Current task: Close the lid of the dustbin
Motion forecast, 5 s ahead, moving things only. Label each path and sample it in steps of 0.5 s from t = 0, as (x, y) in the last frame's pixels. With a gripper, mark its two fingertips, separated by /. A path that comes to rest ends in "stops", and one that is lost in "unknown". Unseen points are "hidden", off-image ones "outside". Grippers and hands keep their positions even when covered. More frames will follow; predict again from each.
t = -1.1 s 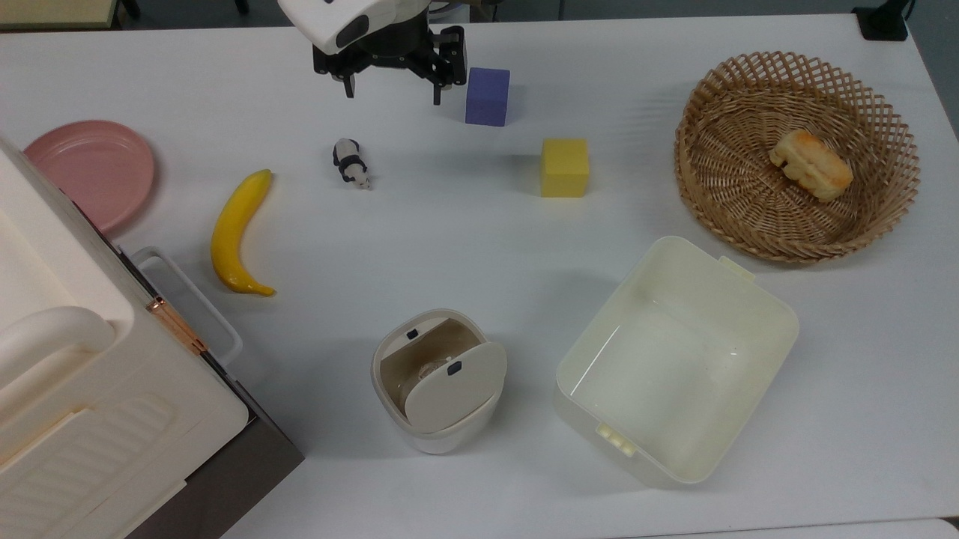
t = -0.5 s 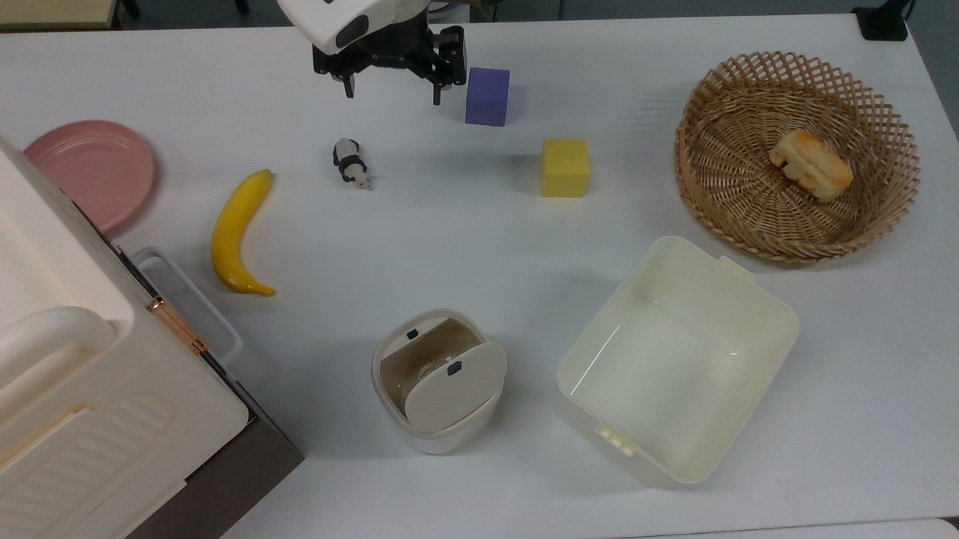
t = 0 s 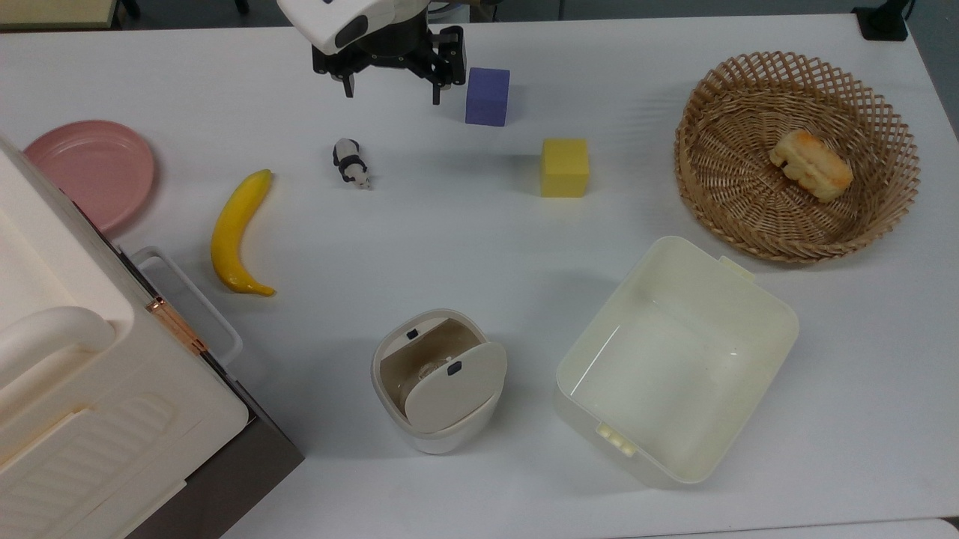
white dustbin lid: (456, 386) (456, 386) (456, 386) (456, 386) (456, 386) (456, 386) (456, 386) (456, 388) (456, 394) (448, 388) (444, 369)
gripper: (356, 93)/(434, 100) (356, 92)/(434, 99) (356, 92)/(434, 99) (359, 103)/(436, 110) (405, 189)/(429, 190) (416, 267)/(418, 267) (444, 333)/(446, 333) (460, 354)/(462, 354) (458, 370)/(461, 370) (446, 376)/(449, 376) (443, 376)/(445, 376)

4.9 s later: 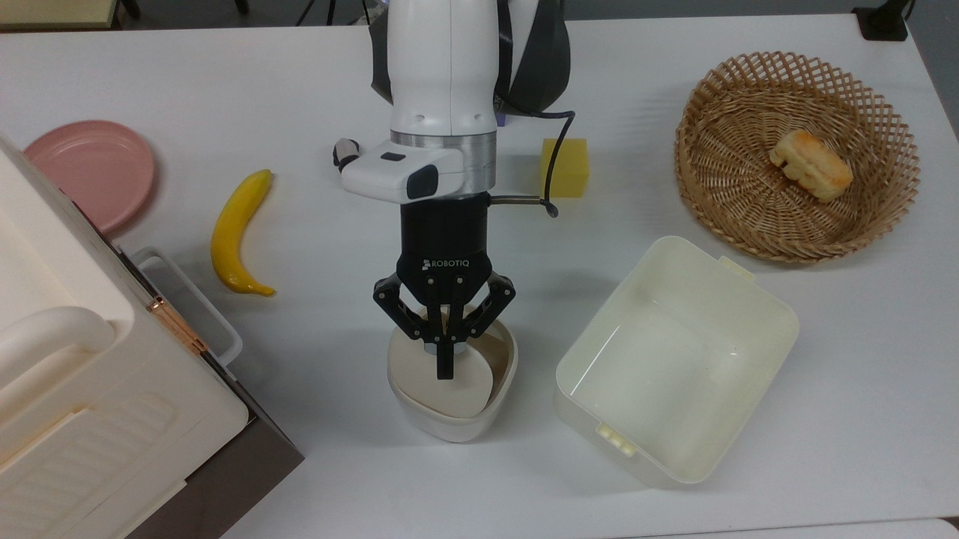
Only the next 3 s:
small white dustbin: (453, 376) (458, 376) (468, 372) (474, 370) (474, 359) stops
white dustbin lid: (441, 371) (453, 364) (468, 360) (474, 358) (474, 347) stops
gripper: (443, 377)/(446, 377) (448, 366)/(450, 366) (470, 358)/(472, 358) (479, 357)/(481, 357) (475, 348)/(478, 348) (449, 235)/(475, 235) (430, 147)/(508, 150)

